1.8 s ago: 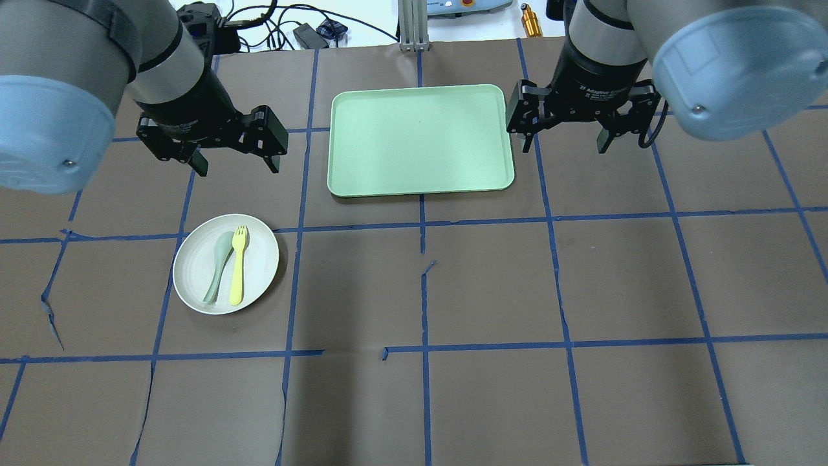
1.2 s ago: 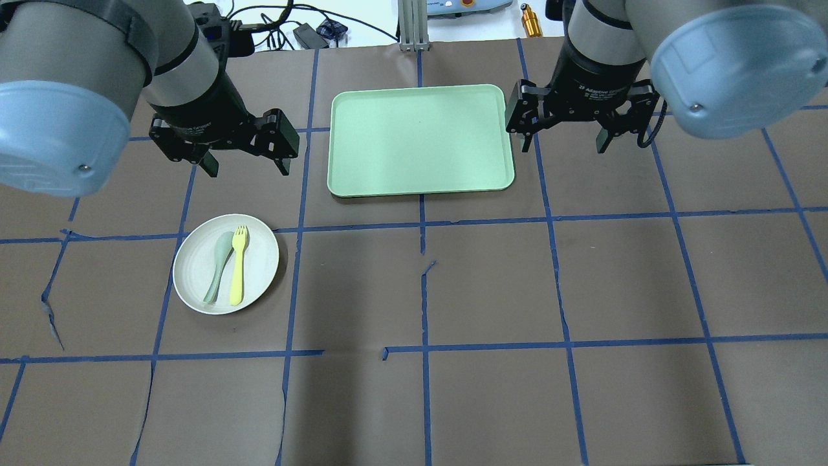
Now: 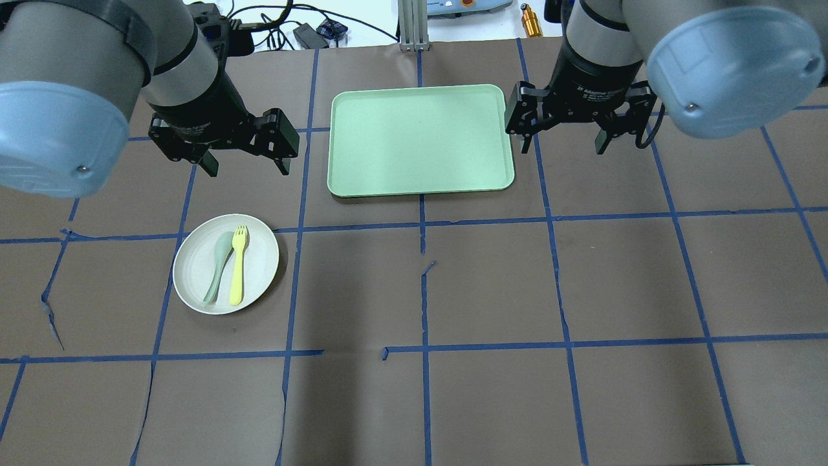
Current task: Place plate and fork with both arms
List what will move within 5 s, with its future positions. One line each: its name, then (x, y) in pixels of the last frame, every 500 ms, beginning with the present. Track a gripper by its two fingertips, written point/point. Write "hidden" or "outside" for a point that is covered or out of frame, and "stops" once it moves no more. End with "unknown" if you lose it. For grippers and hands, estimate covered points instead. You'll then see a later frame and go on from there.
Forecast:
robot's left gripper: (218, 171)/(284, 168) (218, 171)/(284, 168) (218, 170)/(284, 167) (218, 170)/(284, 167) (218, 170)/(284, 167) (218, 170)/(284, 167) (218, 170)/(284, 167) (190, 187)/(252, 182) (151, 232)/(200, 228) (152, 269)/(191, 263) (174, 272)/(184, 270)

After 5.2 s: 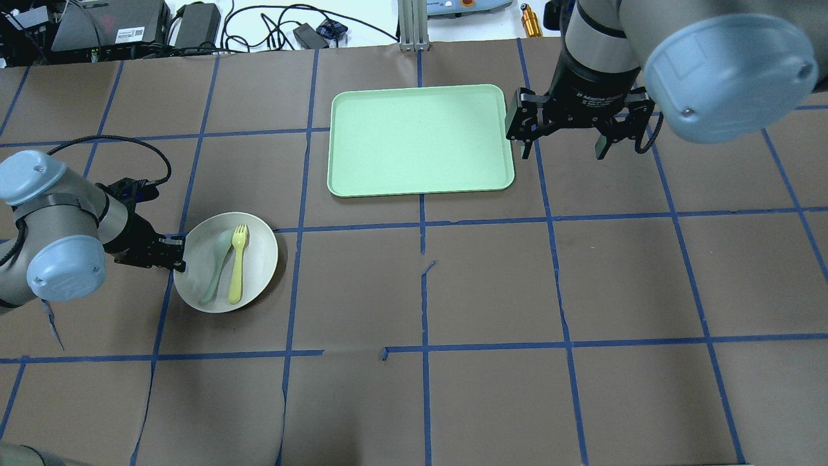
white round plate: (225, 261) (277, 190) (337, 163) (398, 141) (417, 135) stops
yellow plastic fork: (238, 263) (289, 192) (346, 167) (405, 146) (422, 140) stops
pale green spoon: (219, 264) (268, 196) (327, 169) (387, 148) (405, 141) stops
robot's left gripper: (179, 267)/(183, 266) (220, 204)/(222, 203) (321, 142)/(323, 141) (368, 138)/(370, 137) (352, 134)/(377, 126) (275, 128)/(324, 122) (221, 138)/(284, 136) (218, 146)/(283, 144) (221, 150)/(285, 148) stops
robot's right gripper: (527, 153)/(595, 154) (527, 153)/(595, 154) (526, 154)/(594, 155) (526, 154)/(594, 154) (527, 153)/(595, 154) (527, 153)/(595, 154) (528, 152)/(596, 153) (499, 130)/(560, 128) (438, 109)/(482, 108) (426, 125)/(458, 127) (421, 140)/(447, 142)

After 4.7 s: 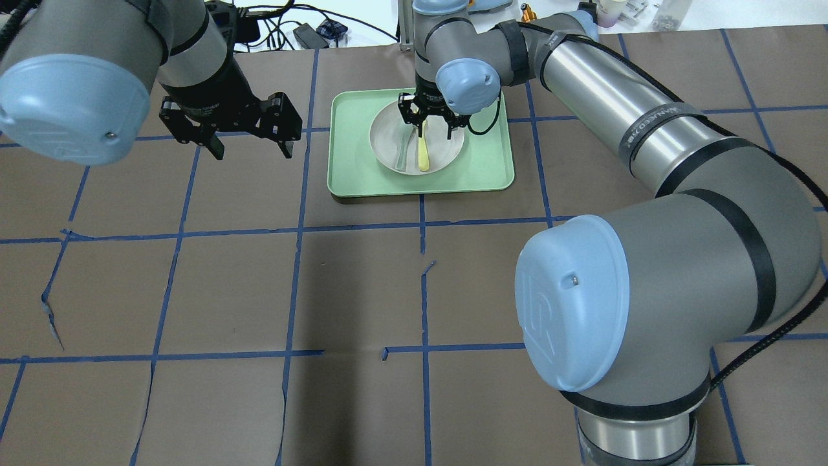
yellow plastic fork: (422, 140) (422, 140) (422, 140) (424, 140) (428, 140) (429, 140) (430, 140) (430, 140) (430, 140) (431, 137) (452, 134)
robot's right gripper: (424, 133)/(450, 135) (421, 142)/(446, 144) (416, 146)/(440, 148) (418, 151)/(439, 153) (425, 151)/(434, 152) (428, 142)/(436, 143) (434, 140)/(443, 140) (428, 143)/(438, 144) (425, 147)/(437, 148) (428, 148)/(437, 149) (444, 133)/(453, 133)

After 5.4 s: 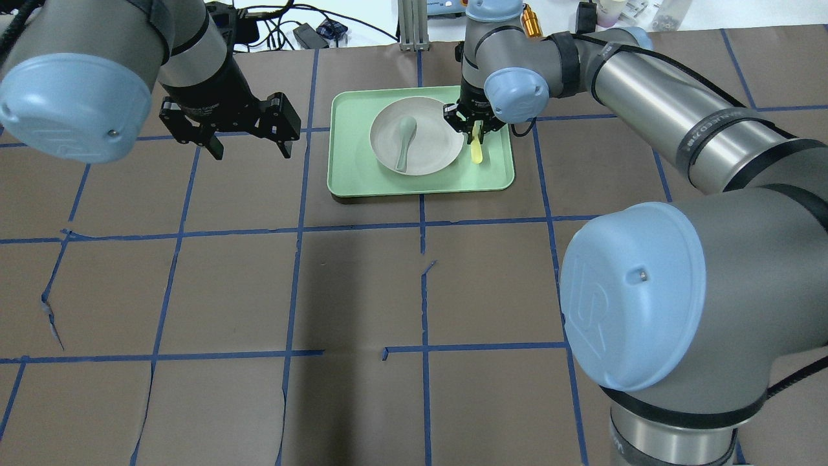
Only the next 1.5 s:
robot's right gripper: (471, 139)/(480, 139) (479, 149)/(487, 149) (478, 141)/(508, 141) (514, 139)/(571, 139)

